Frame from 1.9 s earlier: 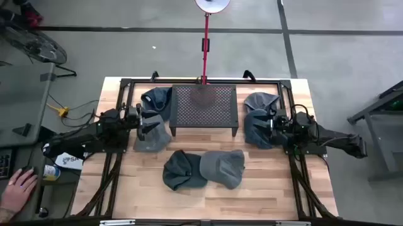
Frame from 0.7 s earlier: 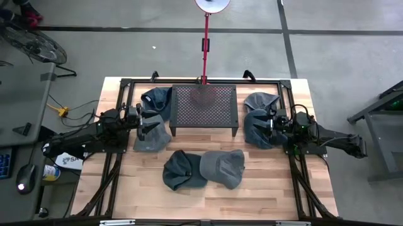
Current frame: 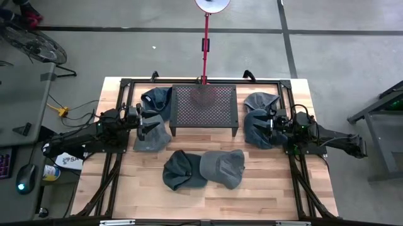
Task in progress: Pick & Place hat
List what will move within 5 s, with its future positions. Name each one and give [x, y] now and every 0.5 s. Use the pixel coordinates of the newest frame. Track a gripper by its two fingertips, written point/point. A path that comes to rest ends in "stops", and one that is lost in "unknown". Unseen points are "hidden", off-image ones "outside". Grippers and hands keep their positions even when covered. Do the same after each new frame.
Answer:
robot's right gripper: [253, 124]/[253, 116] [253, 124]/[253, 116] [253, 124]/[253, 116] [256, 126]/[255, 119] [257, 127]/[258, 120] [256, 148]/[257, 143] [252, 157]/[257, 153] [246, 173]/[253, 170] [239, 175]/[246, 173] [235, 173]/[241, 171] [234, 173]/[240, 172]

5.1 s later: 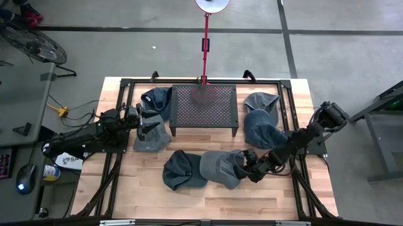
gray baseball cap: [222, 168] [222, 169] [224, 170] [240, 161] [236, 142] [229, 130] [218, 113] [215, 106] [216, 102] [218, 98] [219, 96]
robot's right gripper: [235, 173]/[239, 172] [237, 173]/[238, 173] [238, 172]/[239, 171] [247, 159]/[247, 158] [252, 141]/[251, 139] [237, 127]/[236, 125] [219, 107]/[218, 105] [220, 93]/[219, 92] [226, 85]/[226, 83] [227, 80]/[227, 76] [229, 81]/[232, 72]

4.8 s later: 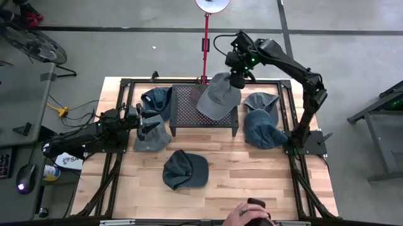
robot's right gripper: [228, 79]/[230, 72] [227, 94]/[228, 84] [214, 116]/[216, 105] [203, 125]/[207, 114] [199, 123]/[203, 113] [200, 117]/[204, 108] [205, 115]/[209, 108] [206, 114]/[207, 112] [210, 120]/[211, 119] [212, 122]/[212, 121] [218, 119]/[218, 119]

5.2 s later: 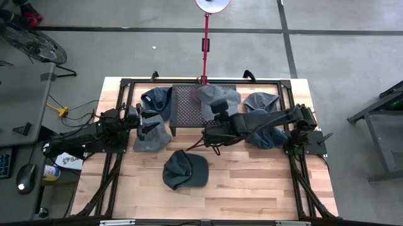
robot's right gripper: [218, 117]/[218, 116] [219, 118]/[219, 118] [220, 122]/[218, 118] [220, 125]/[219, 117] [220, 129]/[219, 119] [222, 129]/[222, 119] [225, 152]/[226, 141] [212, 179]/[211, 169] [201, 196]/[200, 186] [200, 191]/[199, 182] [204, 185]/[204, 175]

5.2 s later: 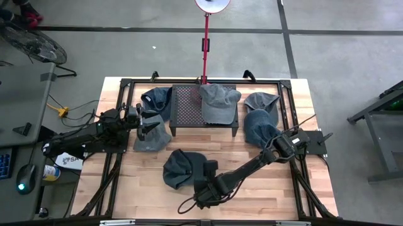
dark teal baseball cap: [185, 169] [183, 167] [181, 165] [180, 157] [180, 144] [177, 139] [174, 139] [170, 139] [167, 137] [165, 134] [163, 131]
robot's left gripper: [159, 115]/[160, 123] [159, 115]/[160, 123] [159, 115]/[160, 123] [159, 115]/[160, 123] [158, 113]/[160, 121] [156, 112]/[156, 121] [147, 120]/[142, 130] [145, 123]/[140, 134] [145, 125]/[140, 137] stops
robot's right gripper: [205, 183]/[204, 175] [205, 180]/[205, 180] [202, 184]/[202, 184] [201, 170]/[201, 170] [200, 163]/[200, 162] [196, 161]/[196, 161] [195, 164]/[195, 164] [194, 160]/[194, 160] [191, 158]/[191, 158] [189, 153]/[189, 153] [188, 149]/[188, 149]

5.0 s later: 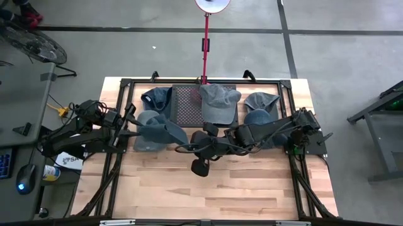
dark teal baseball cap: [163, 131] [163, 129] [163, 131] [165, 128] [171, 123] [178, 116] [183, 107] [190, 104] stops
robot's left gripper: [144, 127]/[141, 134] [145, 127]/[144, 129] [144, 124]/[143, 125] [148, 119]/[147, 120] [161, 111]/[161, 113] [167, 101]/[167, 102] [177, 94]/[178, 95] [179, 91]/[180, 92] [180, 90]/[181, 91] [182, 87]/[183, 89] [184, 90]/[185, 92]
robot's right gripper: [188, 149]/[188, 149] [188, 148]/[188, 148] [188, 150]/[189, 147] [188, 150]/[189, 148] [189, 147]/[189, 145] [196, 144]/[200, 140] [210, 133]/[214, 128] [228, 121]/[233, 115] [236, 119]/[240, 113] stops

